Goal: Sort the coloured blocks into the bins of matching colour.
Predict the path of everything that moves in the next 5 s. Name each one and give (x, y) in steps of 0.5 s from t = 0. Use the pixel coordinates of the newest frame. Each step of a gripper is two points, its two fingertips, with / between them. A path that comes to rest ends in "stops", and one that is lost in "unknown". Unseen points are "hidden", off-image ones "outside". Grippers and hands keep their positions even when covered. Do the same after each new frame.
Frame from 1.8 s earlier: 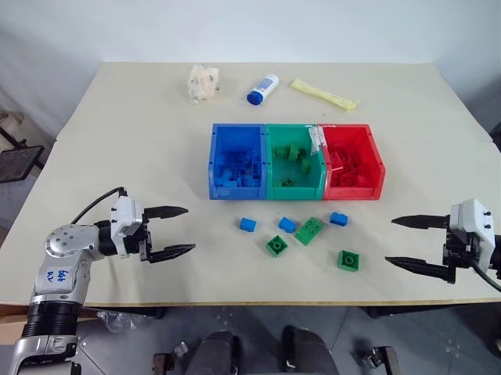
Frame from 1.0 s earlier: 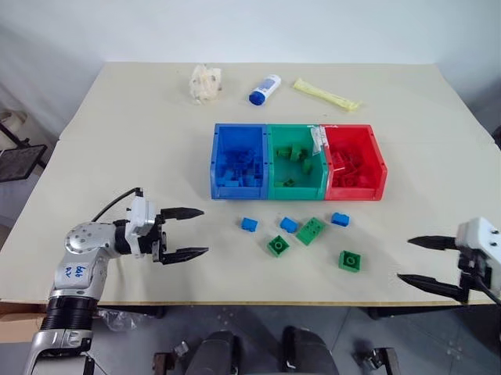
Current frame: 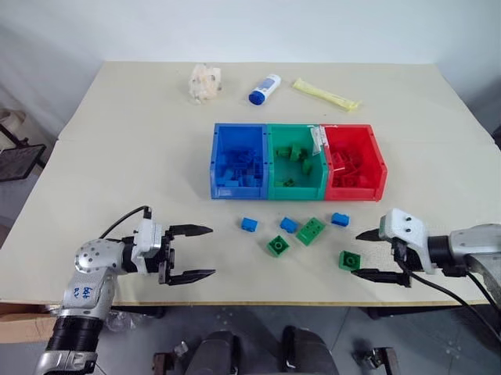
green square block: (350, 261) (344, 234) (321, 191) (287, 155) (279, 161) (279, 161) (279, 161) (279, 161) (278, 161) (276, 161) hidden
small blue block: (340, 220) (337, 219) (336, 218) (336, 218) (337, 219) (337, 219) (337, 219) (338, 217) (319, 201) (274, 168) (243, 167)
long green block: (311, 230) (308, 230) (306, 230) (307, 230) (308, 230) (308, 230) (308, 230) (308, 230) (307, 230) (303, 229) (300, 229)
left gripper: (213, 230)/(216, 271) (216, 224)/(220, 263) (221, 217)/(227, 255) (225, 211)/(231, 248) (223, 207)/(228, 244) (219, 206)/(224, 242) (215, 212)/(219, 248) stops
right gripper: (355, 237)/(351, 272) (350, 221)/(342, 245) (328, 185)/(318, 201) (305, 148)/(293, 171) (348, 178)/(335, 212) (406, 220)/(392, 254) (367, 207)/(353, 236) (344, 206)/(334, 225) (319, 194)/(311, 207) (275, 161)/(267, 175) (244, 140)/(235, 169)

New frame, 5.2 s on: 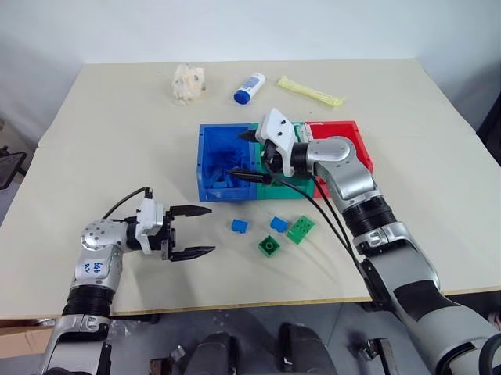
small blue block: (236, 171) (241, 171) (244, 170) (246, 170) (239, 171) (240, 171) (240, 171) (240, 171) (245, 170) stops
long green block: (300, 230) (304, 230) (307, 230) (308, 230) (302, 230) (296, 230) (302, 197) (284, 170) (287, 166) stops
small blue block: (279, 224) (283, 225) (285, 224) (287, 225) (281, 224) (272, 213) stops
left gripper: (212, 211)/(216, 248) (215, 205)/(218, 242) (214, 207)/(217, 243) (218, 212)/(220, 249) (214, 222)/(218, 262) (212, 220)/(217, 259) (218, 209)/(222, 246) (224, 206)/(226, 243) (222, 205)/(224, 242) (216, 204)/(219, 241) (219, 208)/(221, 246)
right gripper: (237, 135)/(226, 171) (307, 180)/(301, 219) (377, 216)/(369, 253) (315, 210)/(320, 247) (297, 213)/(306, 245) (302, 220)/(304, 237) (313, 191)/(307, 209) (300, 144)/(287, 170) (330, 177)/(323, 214) (355, 213)/(353, 251) (310, 219)/(309, 257)

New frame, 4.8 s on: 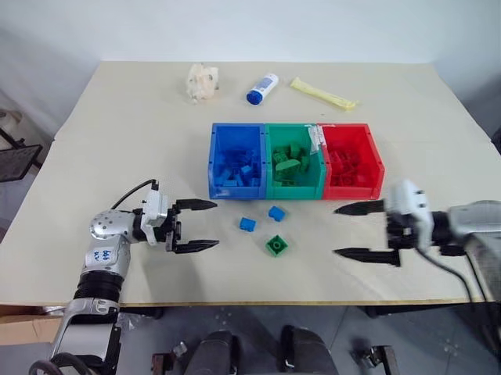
green square block: (276, 246) (278, 243) (284, 207) (291, 172) (295, 167) (298, 175) (300, 176) (300, 176) (300, 176) (304, 176) (305, 177)
left gripper: (218, 205)/(220, 241) (220, 214)/(222, 252) (220, 211)/(223, 249) (221, 208)/(224, 246) (222, 208)/(226, 246) (222, 205)/(226, 243) (208, 210)/(216, 246) (185, 220)/(199, 254) (185, 233)/(203, 266) (228, 222)/(246, 251) (249, 215)/(261, 235)
right gripper: (333, 212)/(333, 251) (274, 230)/(272, 267) (283, 198)/(273, 226) (292, 166)/(275, 184) (290, 145)/(274, 168) (303, 161)/(292, 194) (328, 183)/(323, 218) (352, 198)/(352, 233) (356, 191)/(356, 227) (348, 196)/(349, 233) (347, 199)/(345, 237)

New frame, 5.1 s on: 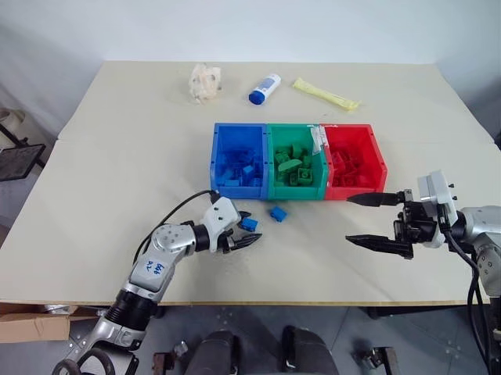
green square block: (282, 158) (282, 158) (282, 158) (282, 158) (280, 158) (280, 158) (280, 158) (285, 157) stops
small blue block: (248, 170) (248, 170) (248, 170) (248, 170) (247, 170) (247, 170) (247, 170) (251, 169) (256, 168) stops
small blue block: (249, 224) (250, 223) (241, 150) (232, 156) (231, 157) (231, 157) (231, 157) (236, 155) (241, 154) stops
small blue block: (279, 213) (279, 213) (279, 213) (278, 213) (277, 213) (277, 213) (277, 213) (281, 214) (285, 214) (287, 213) (278, 190)
left gripper: (251, 214)/(262, 234) (253, 214)/(261, 229) (244, 140)/(256, 155) (234, 145)/(253, 172) (192, 200)/(204, 231) (188, 211)/(199, 246) (239, 205)/(256, 235) (266, 201)/(283, 230) (279, 201)/(294, 227) (285, 205)/(294, 220) (275, 181)/(285, 198)
right gripper: (347, 199)/(345, 237) (348, 199)/(346, 237) (354, 180)/(348, 218) (354, 178)/(348, 216) (351, 180)/(348, 217) (350, 188)/(350, 225) (368, 209)/(367, 247) (375, 214)/(369, 253) (377, 214)/(369, 252) (378, 213)/(369, 251) (380, 210)/(370, 249)

